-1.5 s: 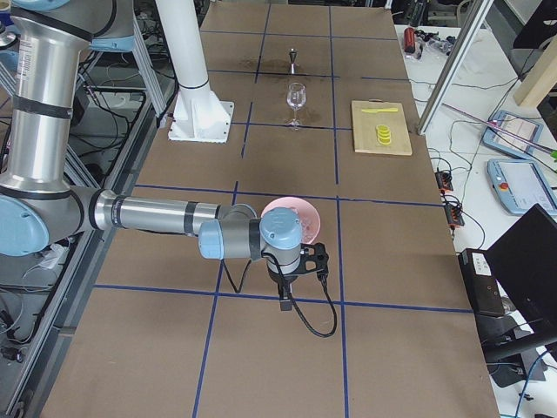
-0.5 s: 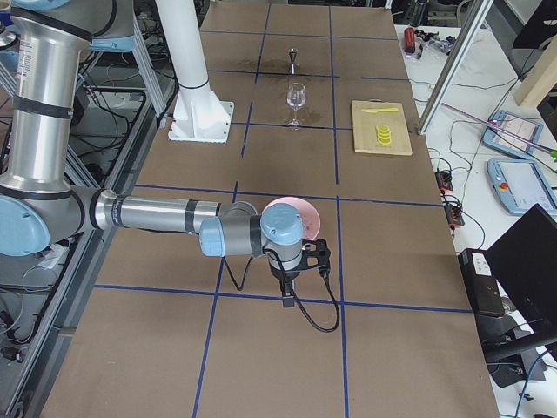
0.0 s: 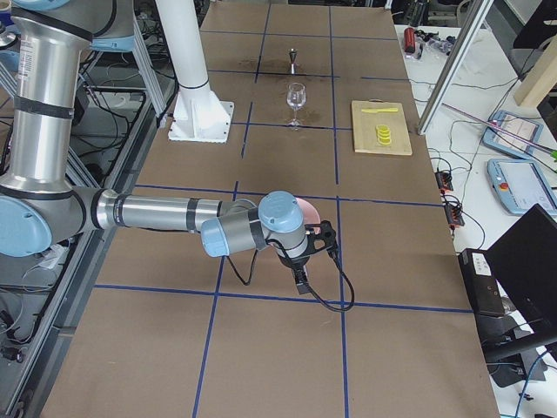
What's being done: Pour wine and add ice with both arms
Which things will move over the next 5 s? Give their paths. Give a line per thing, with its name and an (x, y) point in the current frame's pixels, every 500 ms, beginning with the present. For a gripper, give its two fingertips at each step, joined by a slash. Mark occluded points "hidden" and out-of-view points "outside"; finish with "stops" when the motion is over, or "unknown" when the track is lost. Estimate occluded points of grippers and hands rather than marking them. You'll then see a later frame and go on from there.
robot's left gripper: outside outside outside outside (323, 20)/(317, 26) (311, 32)/(306, 39) (299, 42)/(294, 50) (295, 54)/(290, 62) (293, 59)/(289, 68) stops
robot's right gripper: (298, 257)/(305, 286) (303, 249)/(312, 278) (309, 242)/(319, 270) (313, 234)/(322, 262) stops

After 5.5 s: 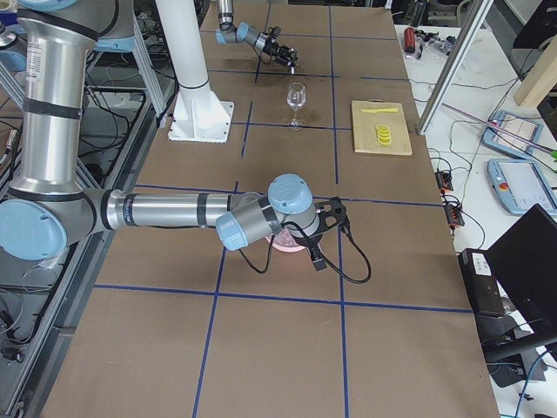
steel jigger: (292, 61) (292, 61) (292, 61) (292, 60) (292, 55) (292, 50) (288, 48) (290, 55) (291, 61) (293, 66) (293, 71)
robot's left gripper: (295, 64)/(292, 70) (294, 64)/(292, 70) (294, 65)/(292, 70) (294, 66)/(293, 68) (294, 62)/(293, 64) (294, 54)/(292, 57) (288, 55)/(285, 58) (290, 64)/(286, 66) (295, 70)/(291, 72) (295, 78)/(291, 80) (294, 81)/(290, 83)

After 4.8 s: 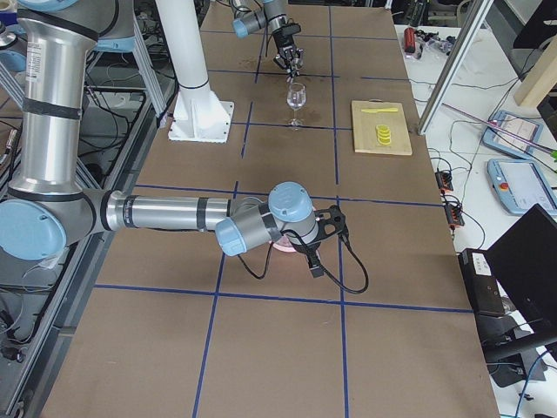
robot's left gripper: (294, 81)/(291, 82) (294, 83)/(290, 84) (290, 85)/(286, 87) (286, 86)/(282, 87) stops

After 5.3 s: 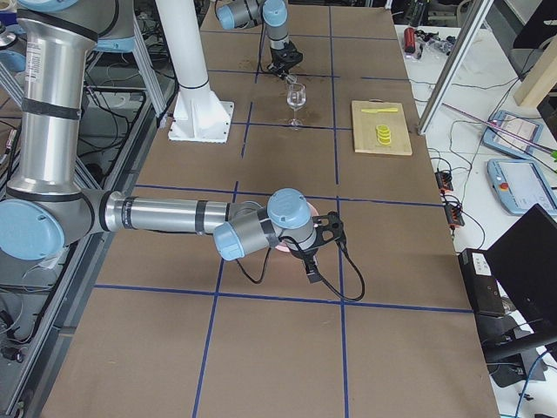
steel jigger: (286, 76) (287, 75) (288, 75) (291, 73) (296, 69) (300, 65) (302, 58) (303, 51) (303, 49) (302, 49) (297, 53)
robot's left gripper: (284, 80)/(280, 83) (285, 79)/(281, 81) (285, 78)/(281, 80) (285, 77)/(281, 79) (291, 75)/(287, 77) (300, 69)/(296, 71) (301, 64)/(297, 66) (302, 59)/(299, 61) (309, 49)/(308, 52) (306, 52)/(304, 55) (297, 60)/(296, 62)

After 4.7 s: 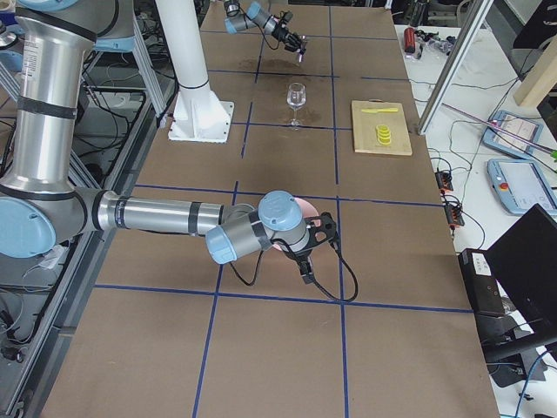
steel jigger: (301, 49) (295, 55) (292, 59) stops
robot's left gripper: (302, 56)/(301, 58) (295, 62)/(294, 64) (292, 66)/(291, 68) (292, 68)/(291, 70) (292, 68)/(291, 70) (292, 65)/(289, 72) (293, 60)/(289, 68) (294, 55)/(291, 62) (295, 52)/(291, 58) (295, 46)/(289, 53) (309, 38)/(301, 47)

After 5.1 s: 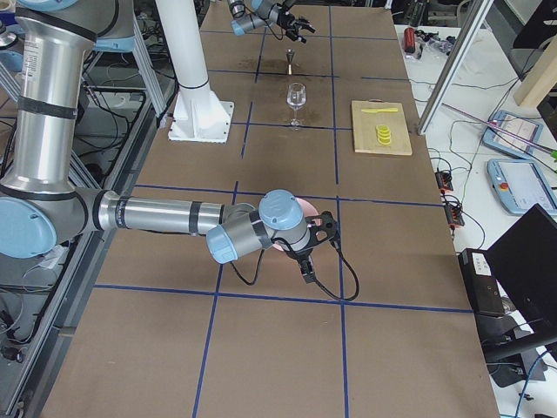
robot's left gripper: (311, 36)/(303, 46) (329, 24)/(319, 35) outside/(324, 10) outside outside stops
robot's right gripper: (303, 247)/(311, 275) (303, 247)/(311, 275) (302, 248)/(311, 276) (302, 248)/(310, 276) (302, 248)/(310, 276) (302, 232)/(308, 260) (301, 210)/(305, 235) (294, 212)/(296, 233) (289, 218)/(289, 233) (287, 223)/(288, 235) (288, 225)/(289, 236)

